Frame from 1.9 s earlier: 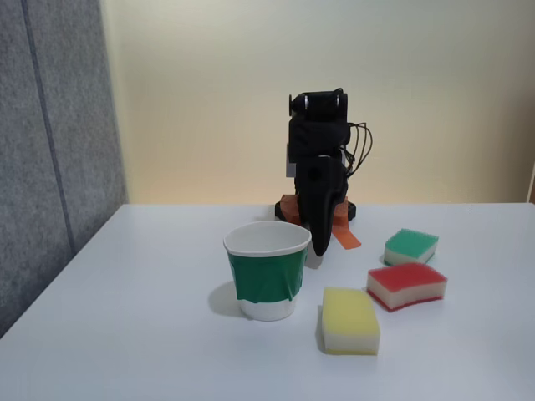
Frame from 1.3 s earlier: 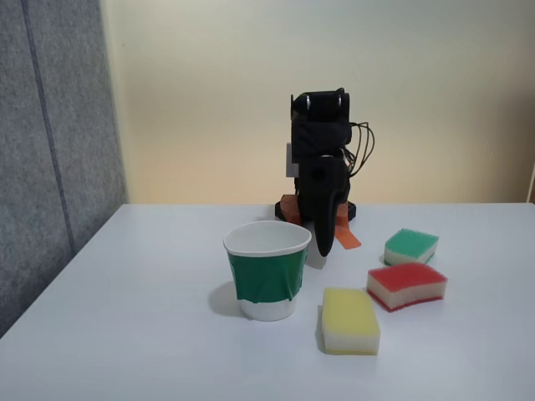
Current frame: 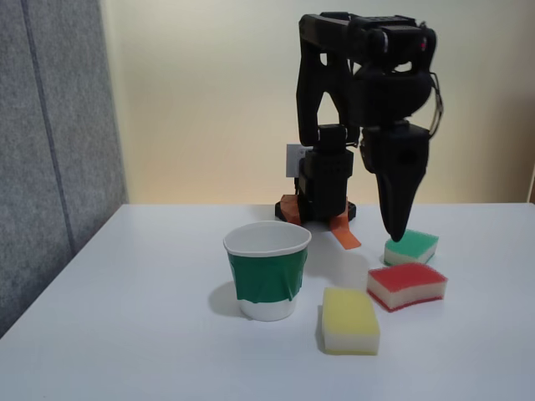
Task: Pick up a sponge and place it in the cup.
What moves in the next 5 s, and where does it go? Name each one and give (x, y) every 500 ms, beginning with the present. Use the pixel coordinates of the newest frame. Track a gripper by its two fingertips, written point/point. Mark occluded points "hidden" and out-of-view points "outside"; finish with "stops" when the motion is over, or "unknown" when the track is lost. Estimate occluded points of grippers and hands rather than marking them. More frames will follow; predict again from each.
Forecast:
red and white sponge: (406, 286) (406, 286) (406, 286) (406, 286) (407, 288) (409, 291) (405, 255) (343, 202) (282, 182) (260, 197) (267, 232)
black robot gripper: (396, 241)/(393, 235) (416, 256)/(402, 243) (427, 270)/(404, 247) (419, 281)/(398, 249) (414, 289)/(399, 262) (413, 297)/(405, 280) (409, 263)/(404, 253) (346, 211)/(345, 204) (284, 192)/(285, 185) (263, 195)/(266, 186) (271, 207)/(276, 193)

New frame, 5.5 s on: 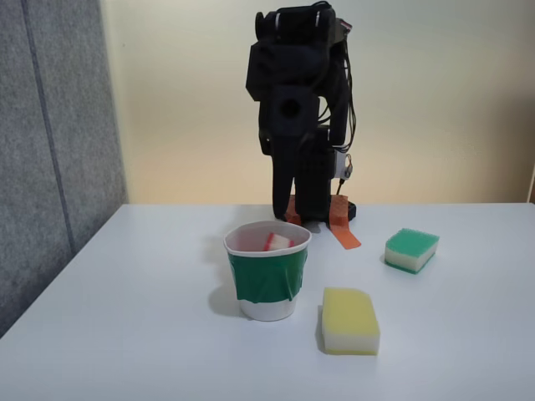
black robot gripper: (279, 218)/(286, 199) (292, 223)/(296, 209) (304, 229)/(306, 220) (315, 235)/(315, 230) (319, 245)/(319, 240) (324, 256)/(323, 251) stops

